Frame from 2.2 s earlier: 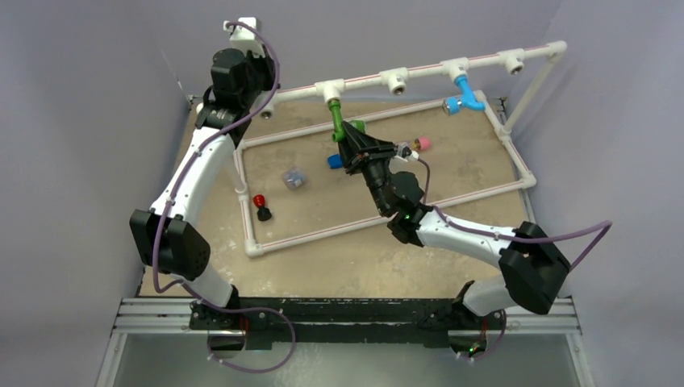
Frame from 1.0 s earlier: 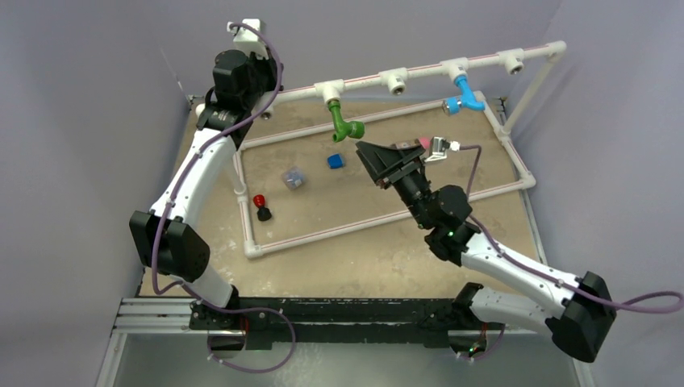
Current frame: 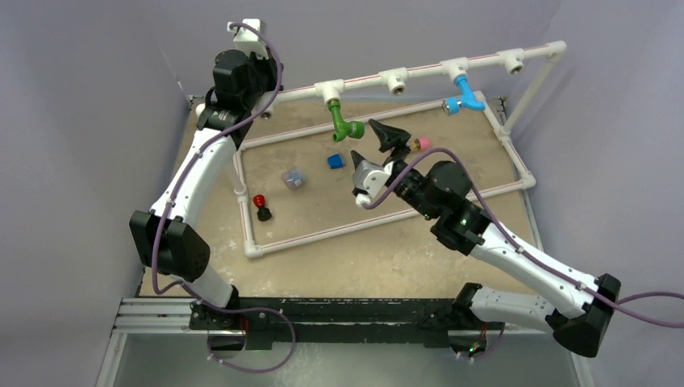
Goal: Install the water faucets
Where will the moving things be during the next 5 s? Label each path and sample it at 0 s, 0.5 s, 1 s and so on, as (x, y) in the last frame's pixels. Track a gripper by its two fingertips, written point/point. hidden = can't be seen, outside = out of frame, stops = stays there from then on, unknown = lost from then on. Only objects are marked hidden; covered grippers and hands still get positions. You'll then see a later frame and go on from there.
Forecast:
robot's right gripper: (351, 150)/(368, 121) (337, 141)/(349, 119) (337, 123)/(342, 118) (331, 126)/(340, 122) (327, 125)/(330, 128) (331, 124)/(328, 129) (332, 127)/(326, 139) (339, 156)/(346, 160) (360, 154)/(386, 135) (340, 159)/(362, 130) (329, 144)/(346, 123)

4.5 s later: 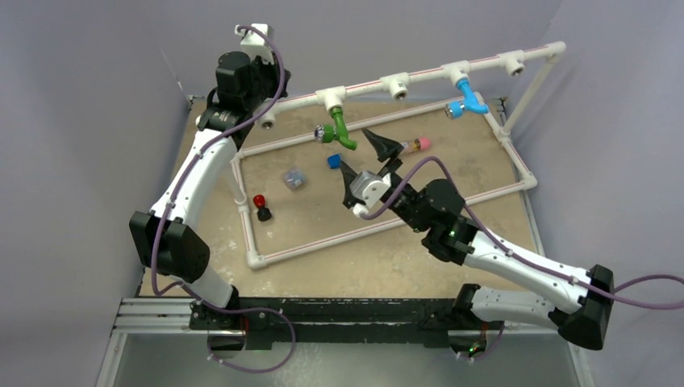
robot's right gripper: (339, 159)/(361, 130) (329, 144)/(346, 123) (326, 122)/(336, 113) (329, 121)/(345, 116) (337, 115)/(343, 120) (340, 121)/(335, 129) (334, 134)/(331, 146) (342, 151)/(355, 150) (358, 160)/(383, 136) (338, 154)/(354, 128) (335, 135)/(342, 120)

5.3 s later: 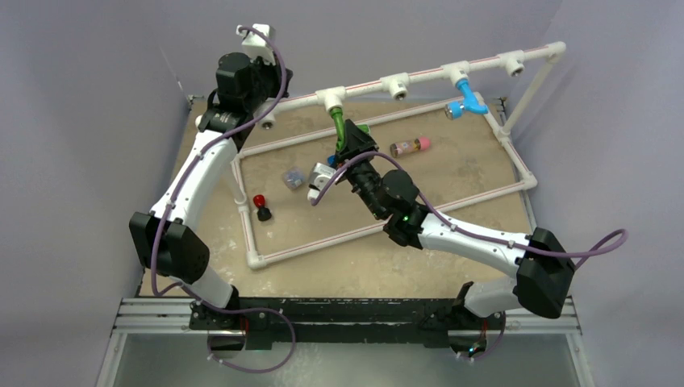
robot's right gripper: (340, 129)/(345, 121) (338, 128)/(345, 123) (332, 130)/(339, 129) (336, 131)/(335, 135) (342, 132)/(335, 143) (350, 148)/(353, 156) (360, 153)/(388, 137) (344, 157)/(363, 129) (330, 148)/(341, 125) (331, 127)/(334, 122) (332, 125)/(343, 120)

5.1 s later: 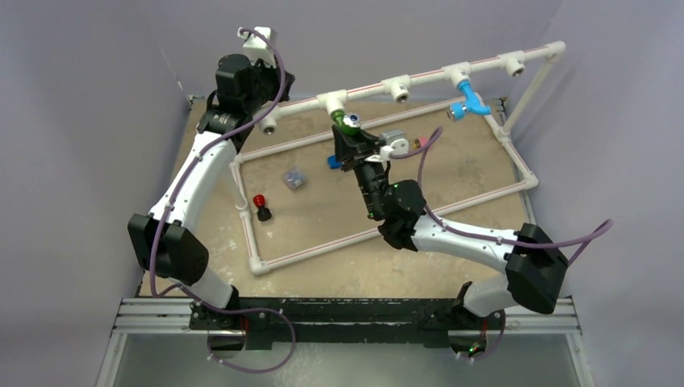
robot's right gripper: (334, 125)/(344, 122) (341, 128)/(341, 131) (342, 132)/(338, 139) (349, 148)/(353, 155) (353, 166)/(379, 147) (359, 159)/(381, 132) (345, 146)/(357, 126) (341, 129)/(345, 123) (338, 130)/(345, 125) (333, 132)/(341, 132) (337, 129)/(336, 134)

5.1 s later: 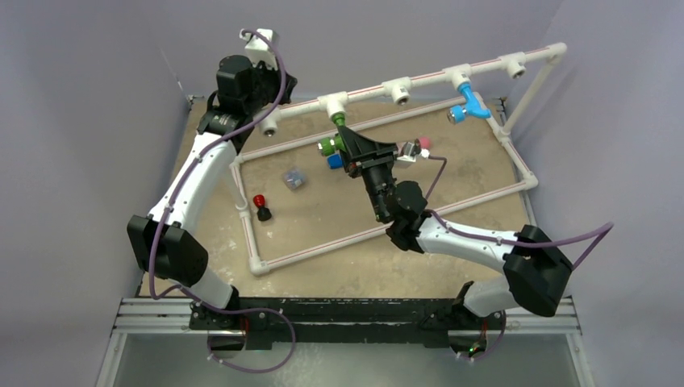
robot's left gripper: (294, 79)/(296, 80) (294, 78)/(295, 78) (294, 77)/(296, 78) (294, 77)/(296, 78) (295, 78)/(296, 78) (296, 81)/(298, 81) (295, 78)/(297, 78) (296, 79)/(297, 79) (295, 77)/(297, 77) (290, 70)/(294, 70) (272, 30)/(277, 30)
robot's right gripper: (338, 128)/(336, 134) (342, 130)/(342, 140) (338, 130)/(349, 138) (334, 126)/(341, 131) (332, 129)/(334, 132) (335, 127)/(334, 133) (337, 123)/(334, 130) (338, 125)/(338, 131) (342, 123)/(355, 130) (387, 142)/(419, 144) (407, 180)/(441, 180)

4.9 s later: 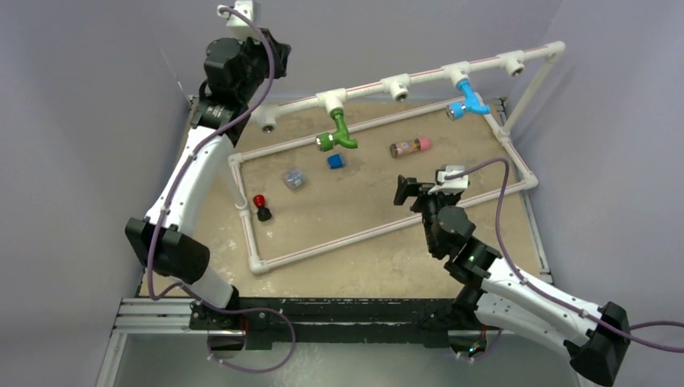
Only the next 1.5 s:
robot's left gripper: (283, 43)/(287, 43) (263, 67)/(268, 68) (278, 160)/(281, 162) (288, 213)/(290, 215)
robot's right gripper: (401, 174)/(436, 175) (420, 166)/(452, 170) (440, 164)/(469, 170) (441, 161)/(470, 168)

